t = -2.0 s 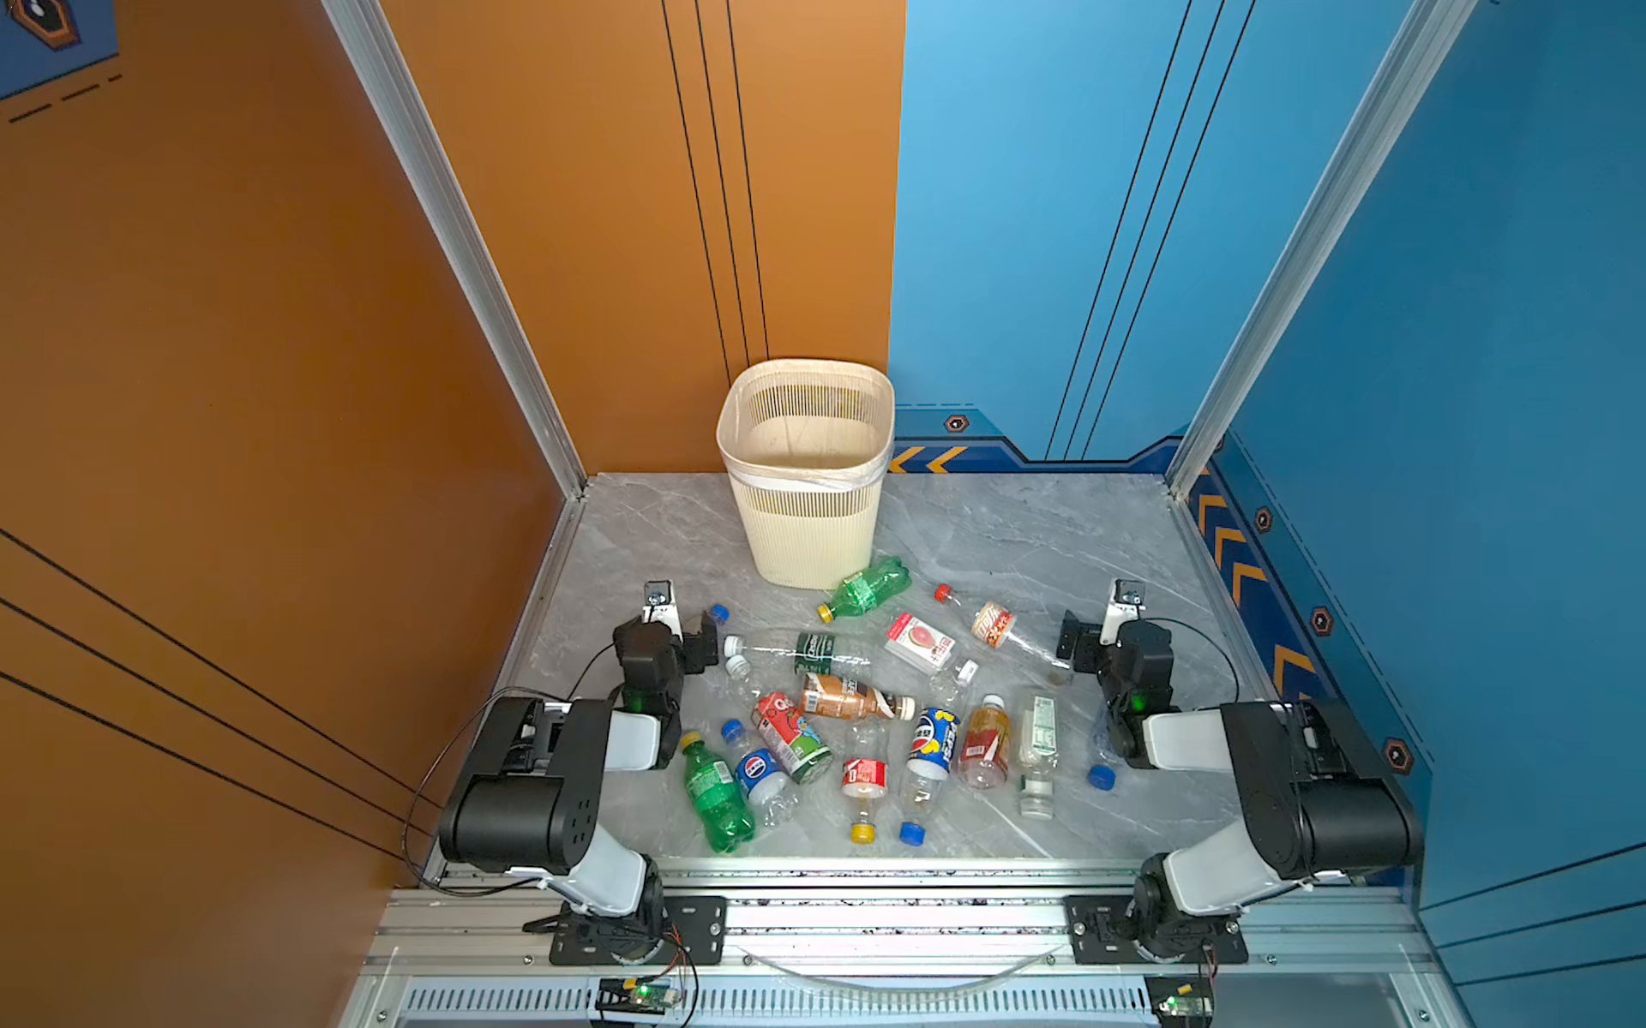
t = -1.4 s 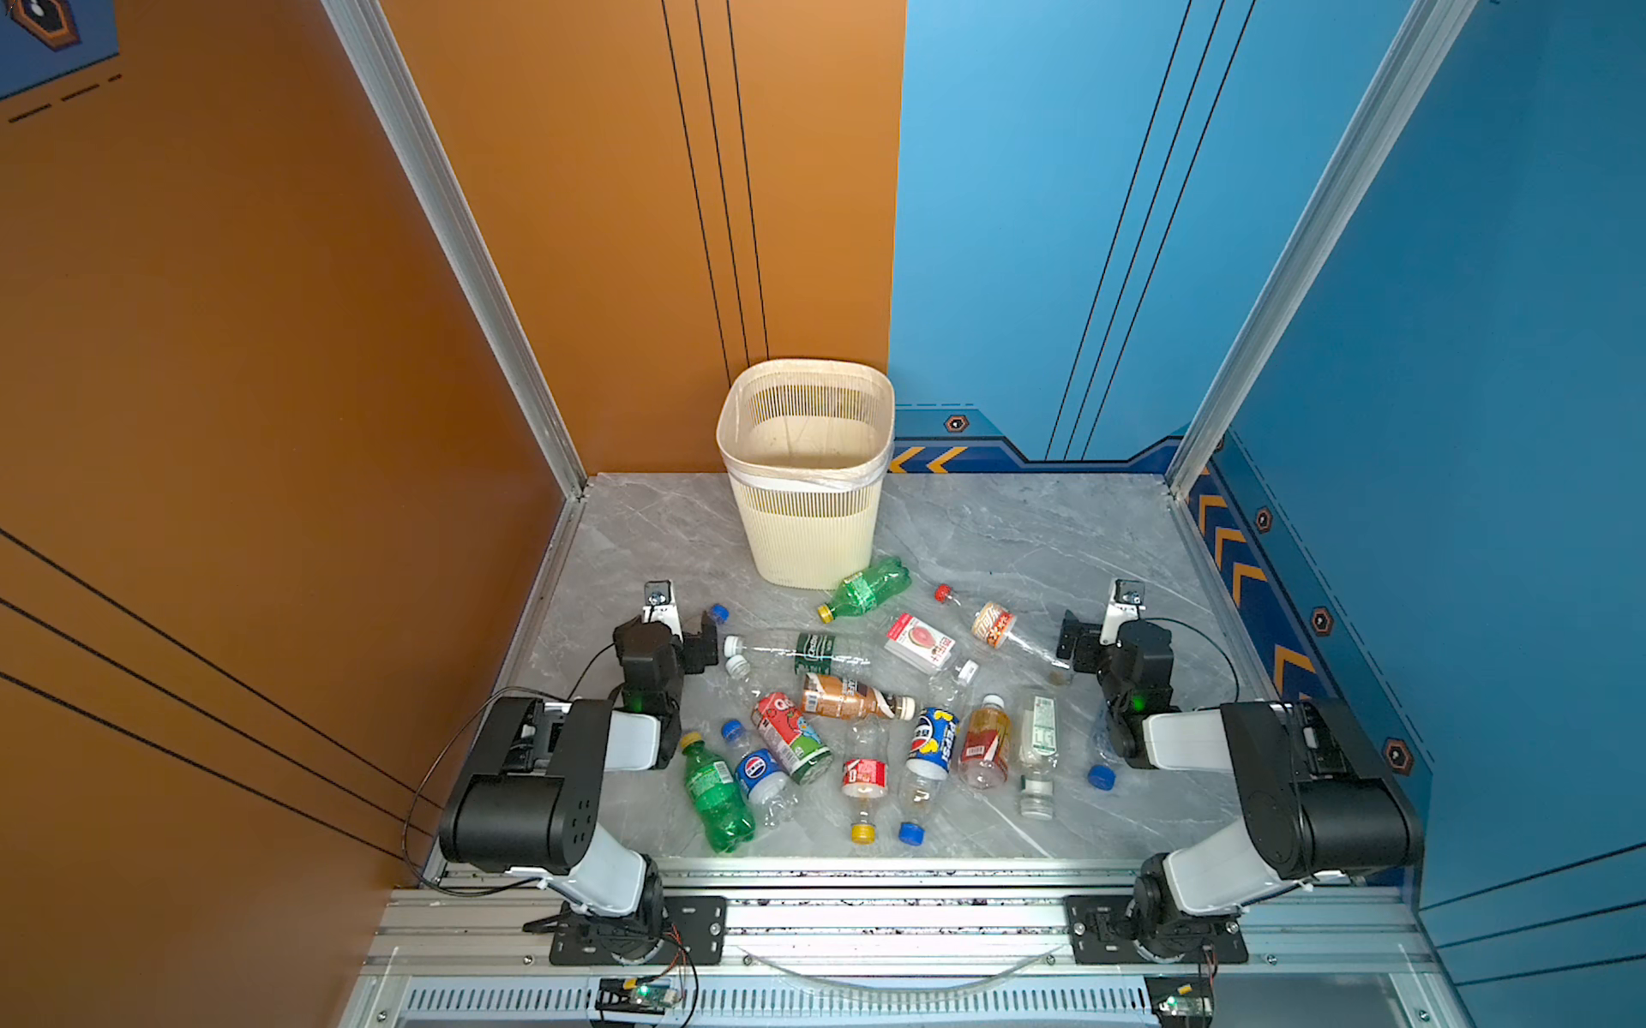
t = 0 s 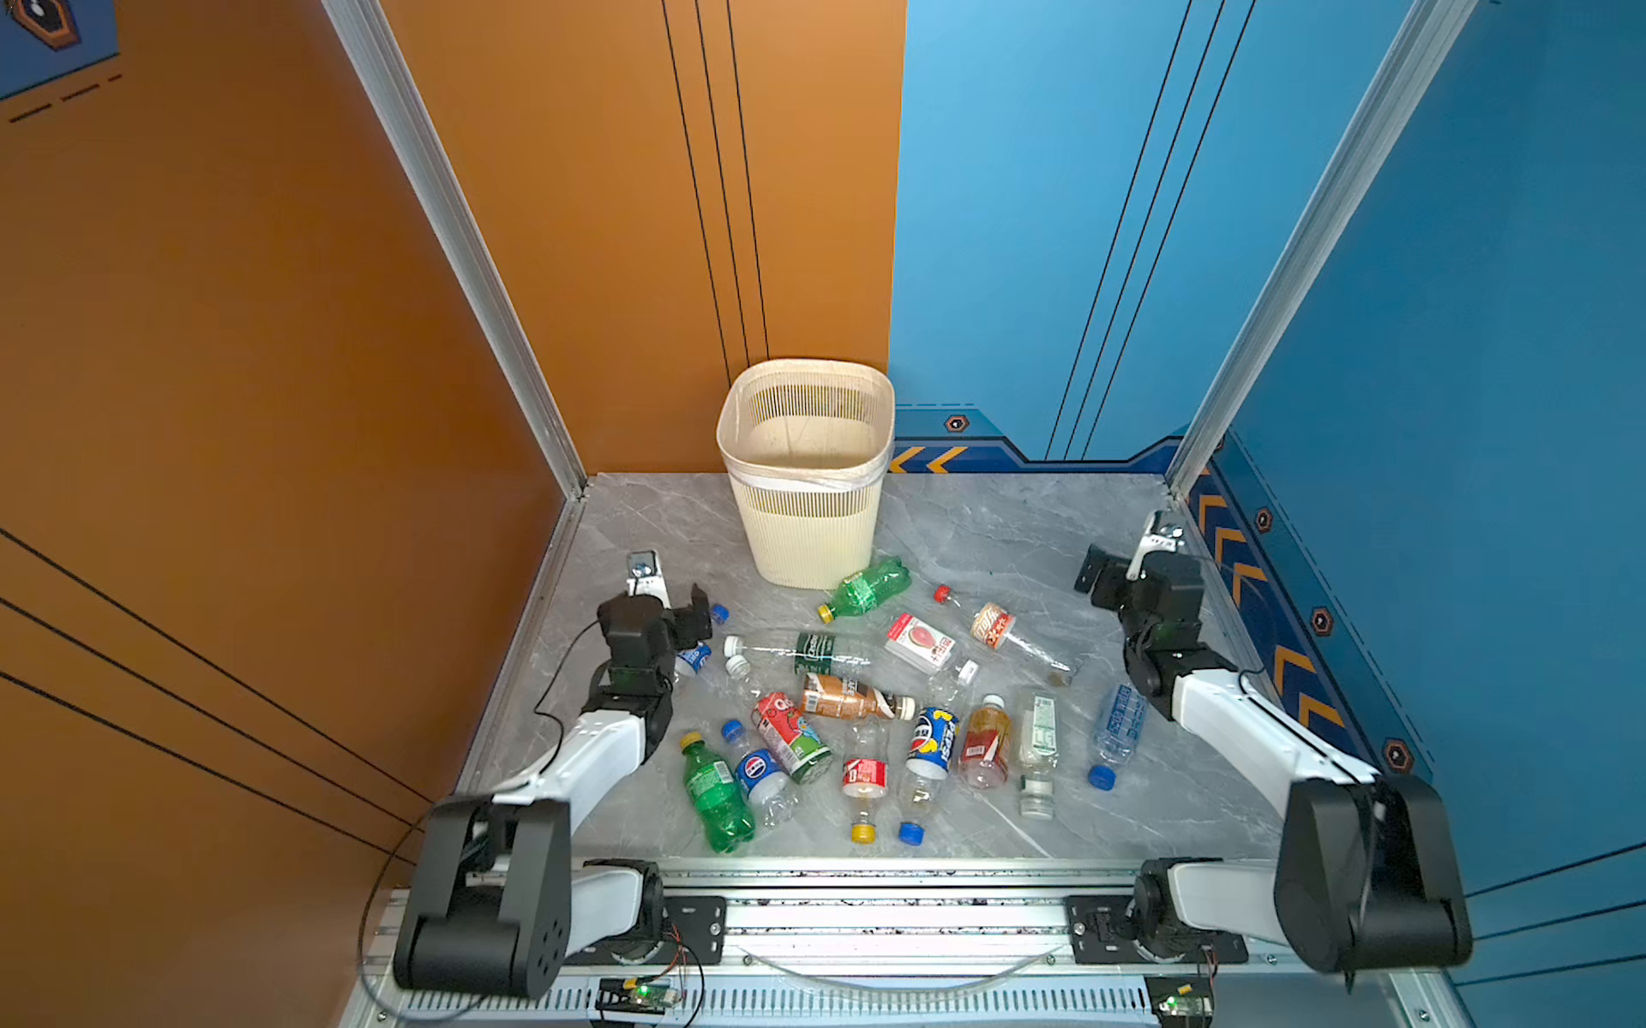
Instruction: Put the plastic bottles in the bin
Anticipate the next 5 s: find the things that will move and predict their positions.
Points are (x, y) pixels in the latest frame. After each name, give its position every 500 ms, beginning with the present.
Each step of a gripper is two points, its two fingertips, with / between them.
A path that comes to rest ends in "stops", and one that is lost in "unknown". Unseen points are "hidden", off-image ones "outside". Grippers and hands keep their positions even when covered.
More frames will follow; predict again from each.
clear water bottle with light blue label: (1114, 735) (1116, 735) (1117, 735) (1120, 734) (1119, 677) (1039, 528) (931, 421) hidden hidden hidden hidden
robot's left gripper: (628, 594)/(694, 587) (573, 618)/(643, 588) (590, 641)/(659, 615) (590, 643)/(659, 617) (588, 644)/(656, 617) (586, 646)/(653, 618) (585, 647)/(653, 618) (587, 648)/(655, 620) (588, 648)/(655, 620) (593, 650)/(660, 622) (622, 644)/(678, 625)
robot's right gripper: (1093, 550)/(1161, 566) (1121, 614)/(1183, 653) (1108, 710)/(1161, 749) (1106, 725)/(1145, 755) (1121, 680)/(1153, 704) (1015, 513)/(1049, 527) (882, 395)/(915, 404) (846, 393)/(876, 399) (843, 396)/(888, 405) (890, 388)/(954, 400) (990, 575)/(1053, 590)

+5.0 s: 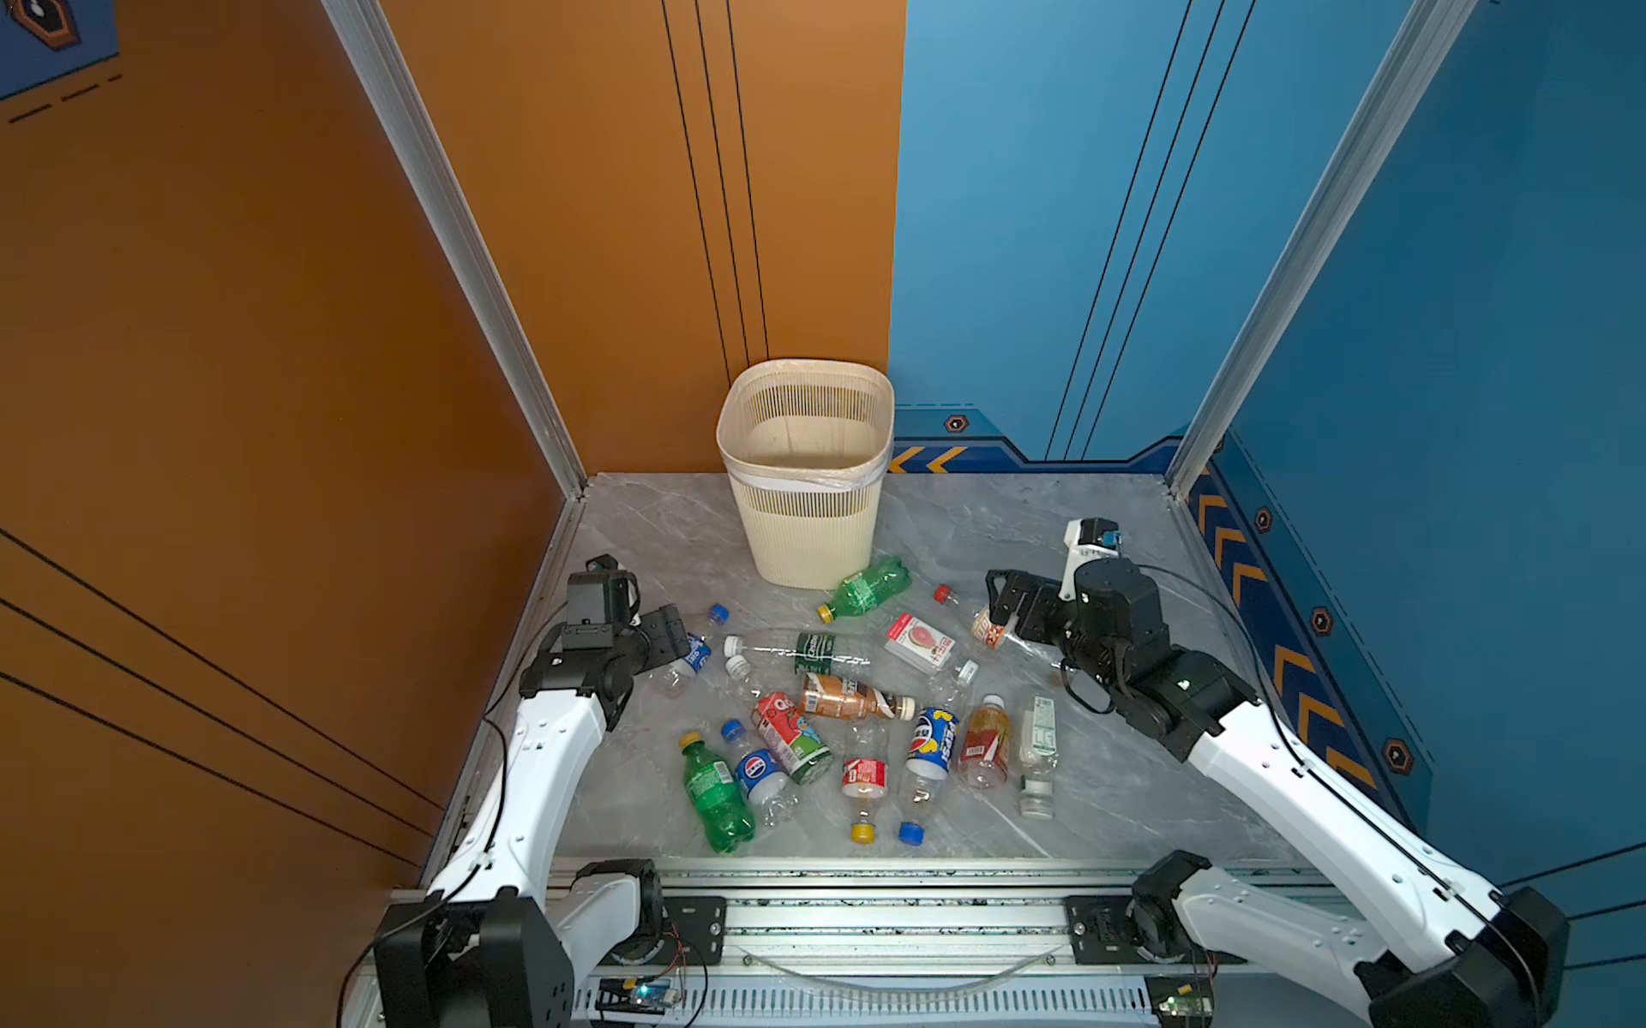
small clear bottle with blue label: (692, 648) (692, 647) (692, 646) (685, 640) (670, 624) (660, 530) (733, 380) (777, 385) hidden hidden hidden
robot's left gripper: (622, 644)/(678, 625) (657, 653)/(704, 645) (662, 653)/(710, 648) (656, 658)/(701, 651) (658, 659)/(691, 653) (640, 540)/(676, 531) (715, 411)/(752, 410) (754, 405)/(787, 408) (742, 417)/(785, 421) (709, 381)/(780, 381) (657, 599)/(727, 586)
robot's right gripper: (990, 575)/(1053, 590) (1037, 585)/(1097, 612) (1062, 587)/(1119, 619) (1072, 585)/(1128, 620) (1078, 584)/(1133, 619) (1080, 583)/(1135, 619) (1085, 590)/(1140, 627) (1090, 594)/(1146, 631) (1087, 597)/(1143, 634) (1068, 605)/(1125, 641) (1008, 651)/(1068, 678)

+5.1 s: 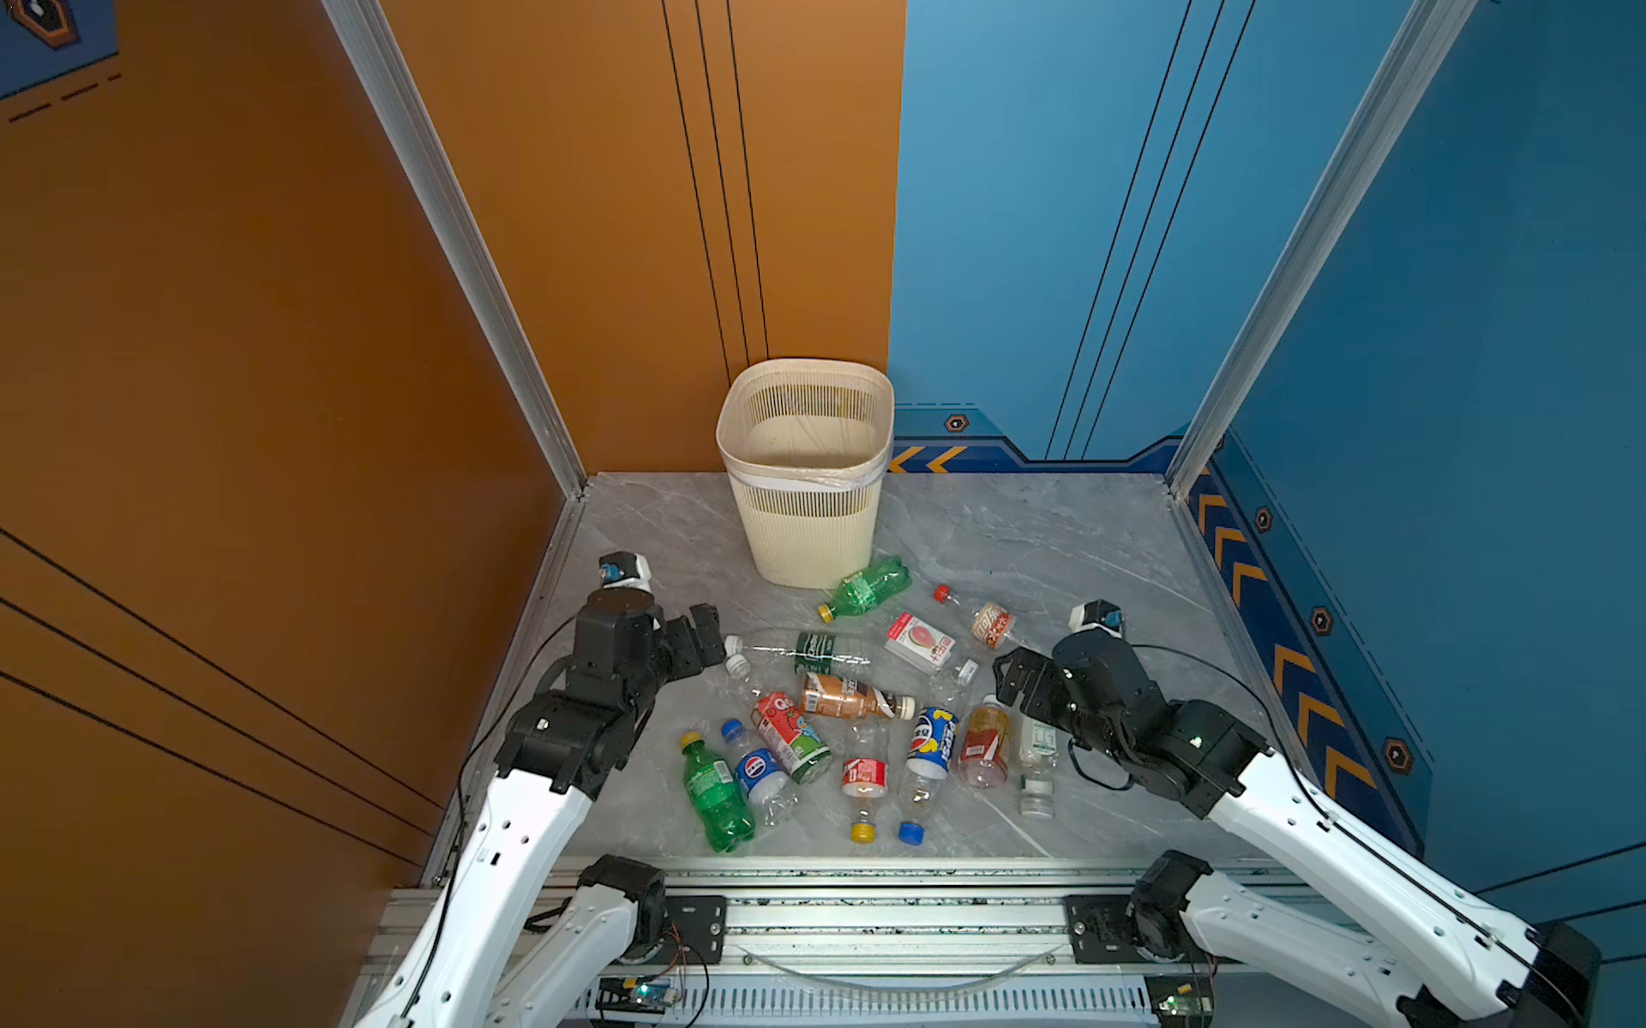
amber tea bottle with white cap: (985, 743) (985, 743) (985, 743) (985, 743) (982, 740) (981, 691) (946, 558) (850, 434) (828, 406) (815, 418) (802, 432)
robot's left gripper: (646, 630)/(715, 612) (629, 653)/(695, 626) (623, 659)/(688, 629) (623, 663)/(687, 632) (617, 667)/(682, 636) (618, 683)/(681, 649) (619, 701)/(679, 664) (620, 718)/(679, 679) (623, 723)/(682, 683) stops
robot's right gripper: (997, 665)/(1058, 690) (971, 723)/(1032, 745) (969, 725)/(1025, 747) (966, 730)/(1017, 751) (968, 735)/(1006, 752) (968, 693)/(1005, 709) (929, 558)/(969, 569) (830, 435)/(870, 442) (807, 410)/(842, 417) (800, 403)/(832, 410) (786, 393)/(839, 403)

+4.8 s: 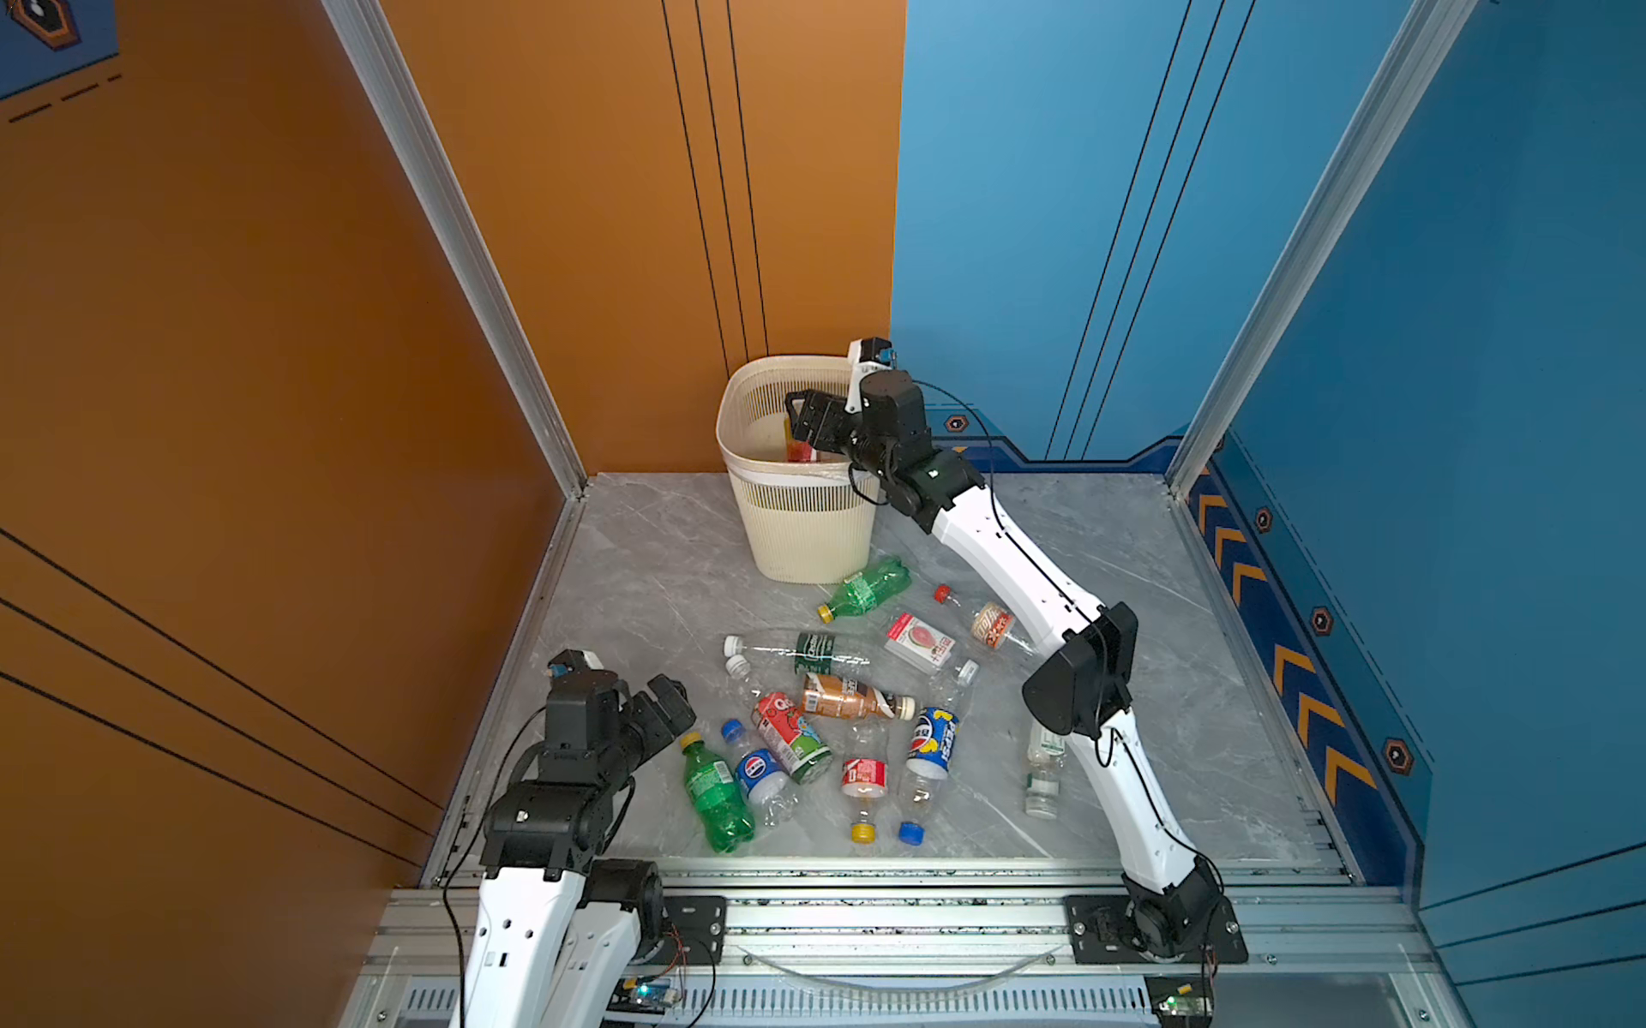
green bottle with yellow cap: (715, 794) (715, 794) (715, 794) (715, 794) (714, 795) (711, 792) (709, 734) (716, 550) (737, 412) (761, 385) hidden
robot's left gripper: (624, 731)/(681, 689) (630, 736)/(686, 693) (661, 770)/(708, 733) (673, 803)/(721, 769) (680, 811)/(726, 777) (692, 806)/(728, 778) (685, 752)/(717, 727) (678, 550)/(717, 536) (723, 402)/(761, 395) (742, 390)/(776, 383) (723, 397)/(786, 383)
robot's right gripper: (789, 396)/(835, 406) (827, 360)/(890, 367) (957, 514)/(1019, 526) (1005, 552)/(1063, 575) (1013, 558)/(1069, 583) (1017, 558)/(1073, 586) (1022, 559)/(1078, 588) (1045, 567)/(1100, 597) (1052, 586)/(1107, 619) stops

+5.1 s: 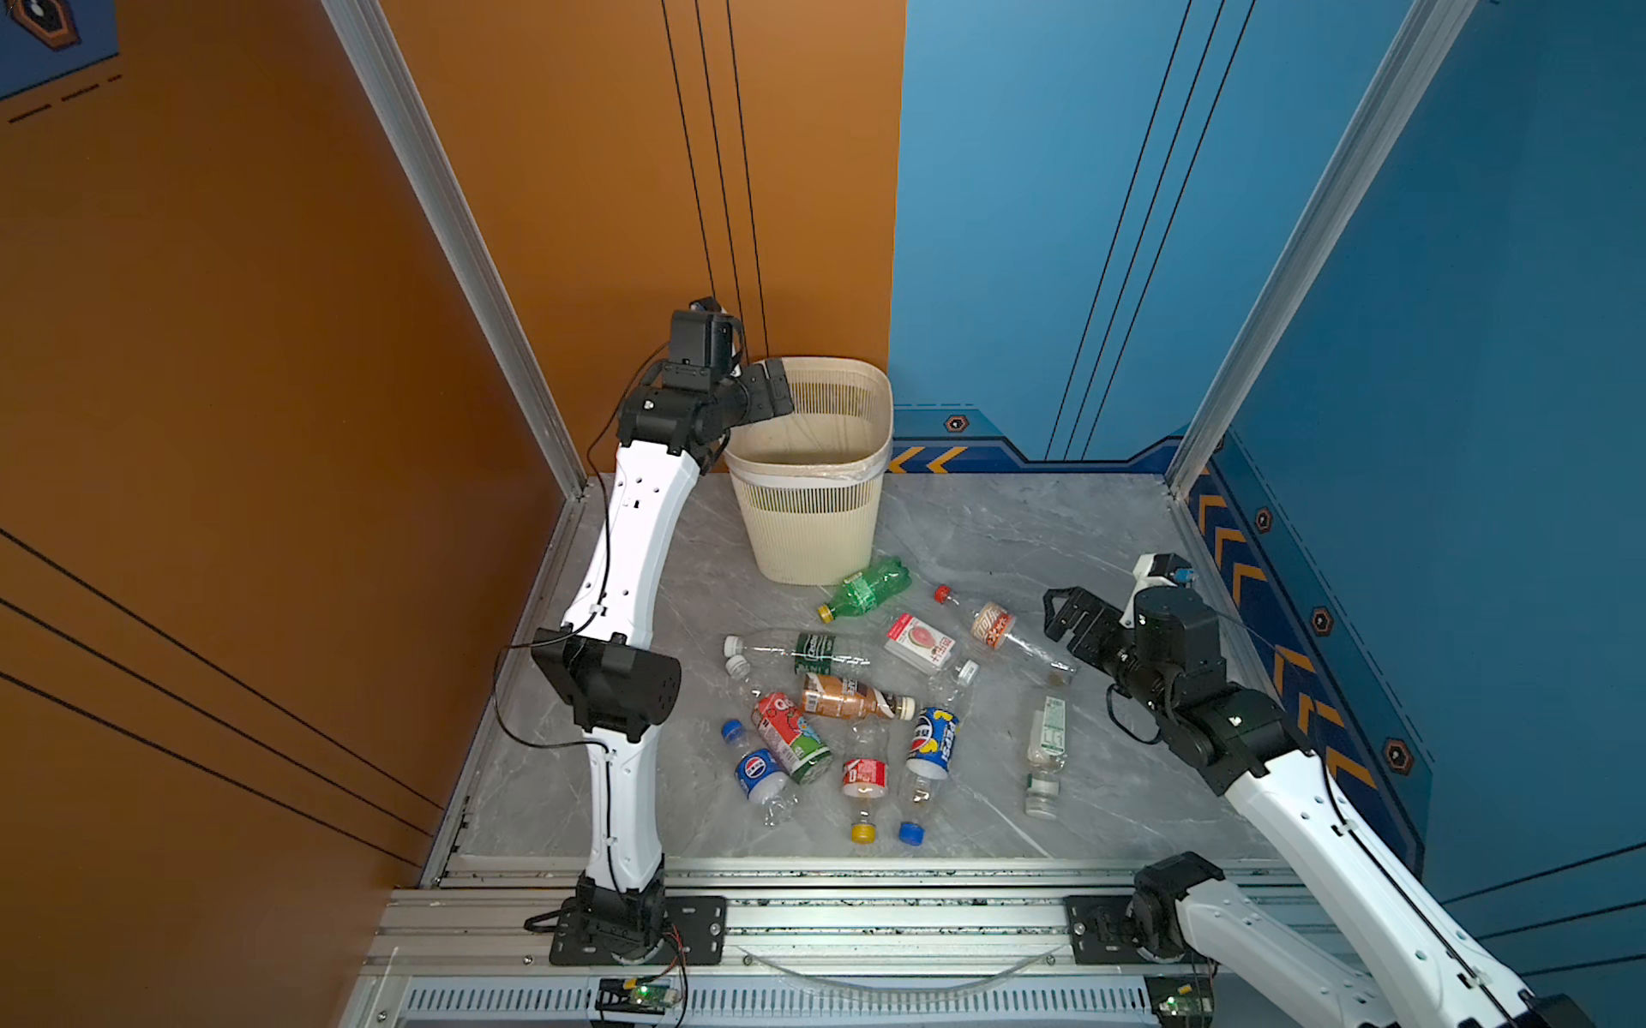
clear bottle with red cap: (1006, 635) (1006, 635) (1006, 635) (1006, 635) (1007, 633) (1009, 611) (998, 545) (970, 460) (903, 378) (851, 361) (826, 373)
robot's left gripper: (718, 394)/(782, 379) (652, 470)/(725, 454) (636, 637)/(700, 609) (637, 644)/(699, 614) (631, 645)/(694, 614) (628, 646)/(690, 614) (626, 660)/(687, 626) (618, 681)/(678, 644) (617, 694)/(676, 656) (621, 707)/(679, 667) (622, 711)/(679, 671)
robot's right gripper: (1049, 595)/(1105, 628) (1009, 614)/(1073, 622) (996, 621)/(1058, 614) (982, 638)/(1040, 623) (980, 640)/(1027, 618) (994, 634)/(1024, 618) (991, 556)/(1024, 539) (957, 468)/(995, 452) (885, 392)/(924, 378) (829, 366)/(867, 353) (810, 378)/(846, 364)

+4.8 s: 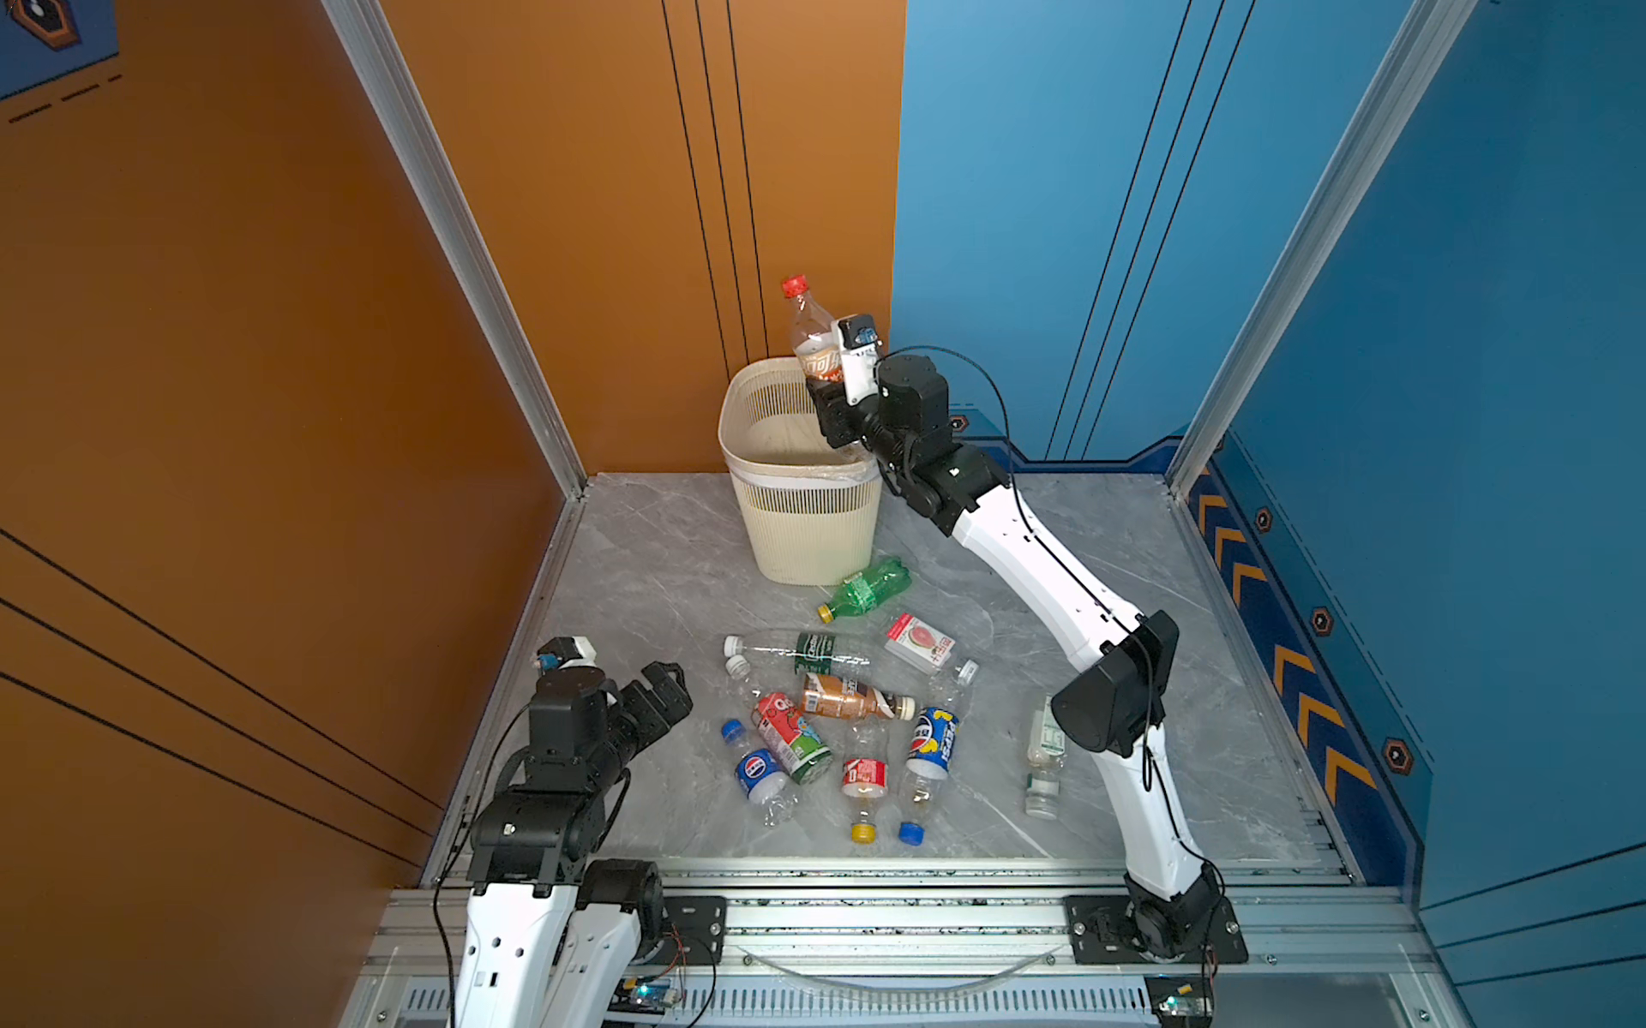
clear bottle with red cap: (828, 370) (823, 378) (815, 412) (808, 445) (802, 468) stops
clear bottle with dark blue label: (759, 774) (759, 774) (759, 774) (759, 774) (759, 774) (759, 774) (759, 774) (755, 772) (742, 742) (725, 582) (743, 424)
robot's left gripper: (622, 710)/(679, 670) (623, 712)/(680, 671) (628, 715)/(683, 674) (647, 725)/(699, 682) (688, 754)/(735, 717) (715, 793)/(767, 761) (726, 791)/(776, 759) (739, 788)/(772, 765) (732, 763)/(758, 744) (712, 592)/(744, 579) (732, 407)/(764, 401)
robot's right gripper: (811, 379)/(847, 366) (805, 392)/(844, 376) (794, 393)/(858, 366) (912, 400)/(990, 383) (973, 586)/(1042, 590) (990, 600)/(1058, 611) (1013, 606)/(1081, 621) (1032, 615)/(1100, 632) (1043, 619)/(1111, 638) (1047, 621)/(1115, 641) (1059, 627)/(1127, 649)

